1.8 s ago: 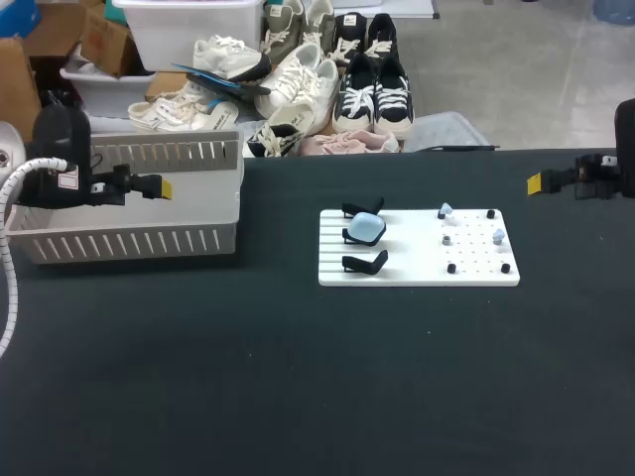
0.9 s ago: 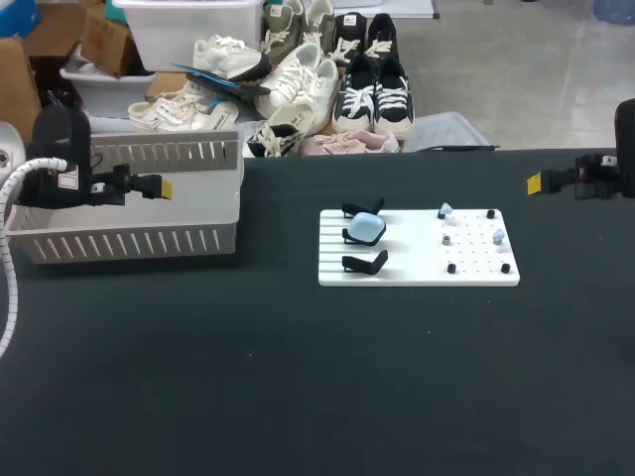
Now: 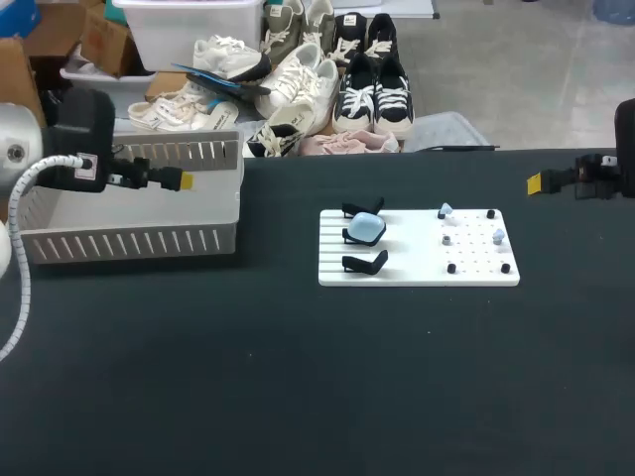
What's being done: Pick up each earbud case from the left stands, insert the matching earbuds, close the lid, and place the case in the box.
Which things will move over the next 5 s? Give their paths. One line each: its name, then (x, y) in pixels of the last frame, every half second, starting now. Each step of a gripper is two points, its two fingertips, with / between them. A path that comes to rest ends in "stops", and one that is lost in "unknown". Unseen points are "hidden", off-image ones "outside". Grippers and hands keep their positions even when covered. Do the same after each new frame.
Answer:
robot's left gripper: (145, 174)/(187, 182) (199, 159)/(225, 188) (244, 152)/(249, 194) (277, 171)/(277, 208) (303, 184)/(304, 221) (328, 191)/(333, 229) (339, 201)/(345, 241) (349, 205)/(355, 243) (355, 208)/(361, 246) (354, 212)/(362, 247) (356, 218)/(362, 247)

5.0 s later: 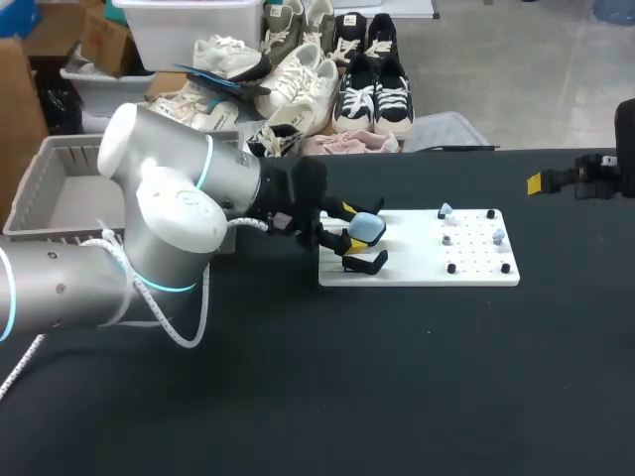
light blue earbud case: (366, 227) (366, 227) (367, 227) (367, 227) (366, 225) (364, 206) (376, 186) (396, 177) (409, 176) (418, 177) (424, 179)
robot's left gripper: (356, 218)/(362, 247) (358, 221)/(363, 243) (361, 223)/(365, 240) (362, 224)/(366, 238) (363, 225)/(365, 236) (361, 207)/(364, 218) (375, 189)/(376, 200) (393, 178)/(395, 189) (409, 173)/(412, 185) (415, 180)/(418, 192) (421, 179)/(426, 190)
robot's right gripper: (533, 187)/(577, 190) (533, 186)/(577, 190) (533, 187)/(577, 190) (533, 187)/(577, 190) (533, 186)/(577, 190) (533, 186)/(577, 190) (530, 187)/(574, 190) (488, 186)/(530, 182) (458, 187)/(496, 182) (449, 184)/(483, 178) (445, 183)/(478, 178)

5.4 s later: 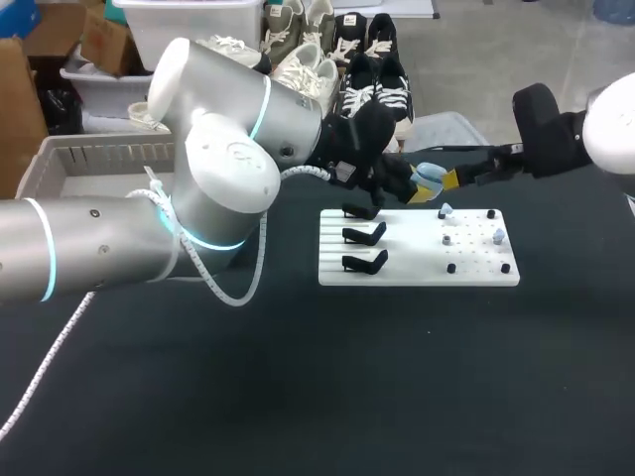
light blue earbud case: (429, 181) (424, 180) (401, 165) (395, 176) (390, 187) (393, 193) stops
robot's left gripper: (424, 183)/(428, 194) (420, 184)/(424, 196) (400, 167)/(402, 179) (392, 166)/(393, 178) (393, 193)/(393, 207) (397, 196)/(398, 208) stops
robot's right gripper: (447, 181)/(478, 176) (449, 170)/(481, 164) (460, 178)/(495, 173) (468, 184)/(507, 181) (473, 187)/(514, 185) (477, 183)/(519, 180) (493, 203)/(535, 193) (491, 229)/(536, 212) (488, 238)/(534, 217) (488, 239)/(519, 224) (491, 237)/(513, 226)

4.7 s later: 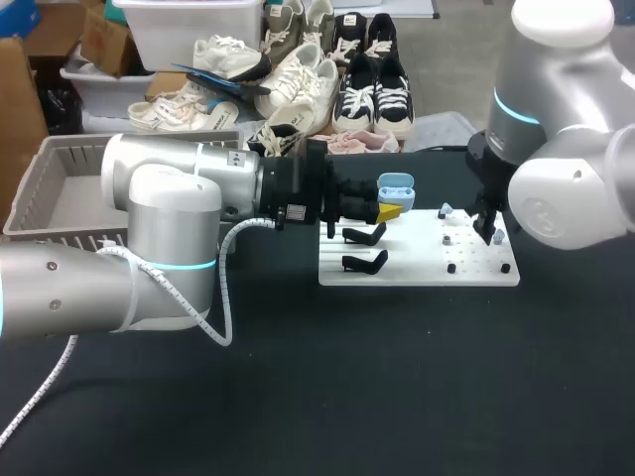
light blue earbud: (498, 236) (498, 236) (498, 236) (498, 236) (498, 236) hidden hidden hidden hidden (522, 234) (529, 237)
robot's right gripper: (489, 238)/(514, 226) (492, 238)/(514, 227) (495, 242)/(514, 232) (495, 242)/(510, 235) (495, 240)/(508, 234) (498, 240)/(508, 235) (501, 238)/(509, 234) (505, 232)/(513, 229) (507, 234)/(515, 230) (509, 236)/(518, 233) (528, 238)/(539, 239)

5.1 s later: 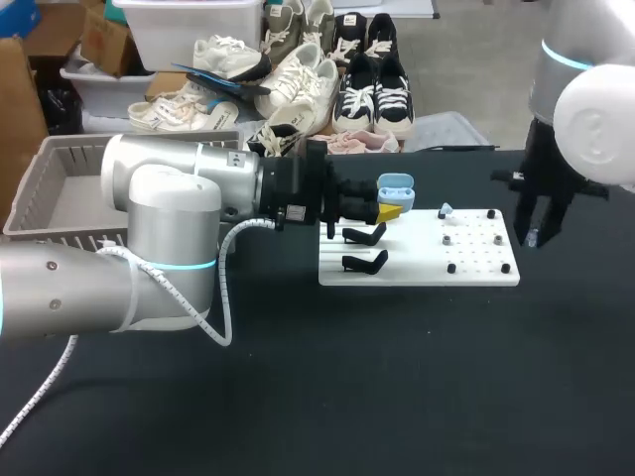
light blue earbud: (532, 238) (513, 239) (463, 211) (416, 185) (396, 181) (392, 185) stops
robot's right gripper: (528, 240)/(538, 241) (511, 241)/(521, 246) (464, 212)/(473, 217) (415, 184)/(424, 189) (397, 180)/(406, 185) (393, 183)/(401, 189) (397, 185)/(405, 190) (397, 182)/(405, 188) (396, 181)/(404, 187) (398, 180)/(406, 186) (398, 186)/(406, 192)

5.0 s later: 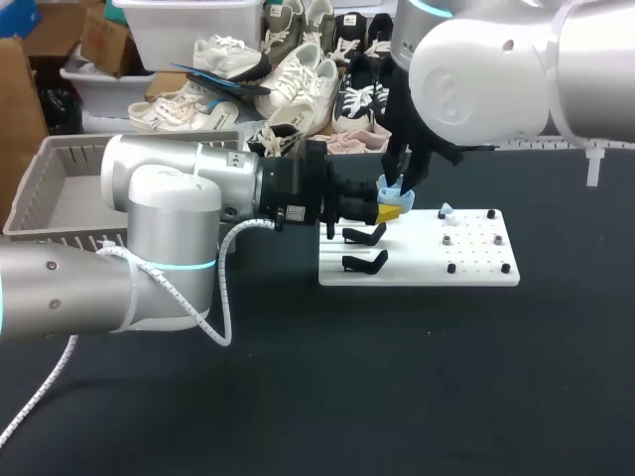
robot's right gripper: (398, 186)/(406, 192) (396, 187)/(404, 193) (397, 184)/(405, 190) (398, 185)/(406, 190) (401, 186)/(408, 191) (400, 188)/(408, 194) (400, 188)/(408, 194) (400, 190)/(408, 196) (399, 192)/(407, 198) (390, 188)/(414, 206) (386, 184)/(419, 208)

